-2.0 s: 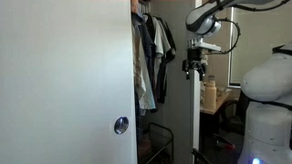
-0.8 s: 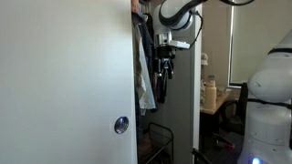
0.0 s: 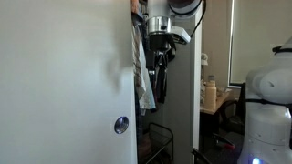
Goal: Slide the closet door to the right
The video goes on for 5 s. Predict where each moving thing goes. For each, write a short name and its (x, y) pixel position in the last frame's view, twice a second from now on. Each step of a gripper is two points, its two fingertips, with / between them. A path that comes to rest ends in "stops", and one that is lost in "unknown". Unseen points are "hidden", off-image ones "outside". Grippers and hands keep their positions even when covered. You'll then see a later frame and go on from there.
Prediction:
gripper: (161, 79)/(153, 81) (160, 95)/(151, 101) (155, 108)/(145, 117) (154, 108)/(145, 117) (147, 109)/(132, 119) (148, 111)/(131, 122) (148, 110)/(132, 121) (143, 114)/(127, 126) (138, 118)/(123, 129) (137, 121)/(122, 132) (138, 121)/(123, 131)

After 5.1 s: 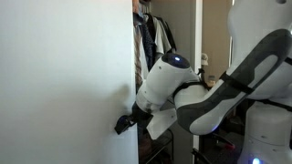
white sliding closet door: (68, 82) (69, 82) (71, 82) (72, 82) (74, 82) (76, 82) (80, 82) (82, 82) stops
gripper: (138, 121)/(123, 131) (141, 119)/(126, 130) (146, 117)/(131, 127) (151, 113)/(136, 123) (157, 106)/(142, 116) (164, 102)/(149, 111) (171, 93)/(158, 101) (179, 79)/(165, 87) (187, 66)/(173, 71) (200, 61)/(188, 64) (221, 62)/(211, 64)

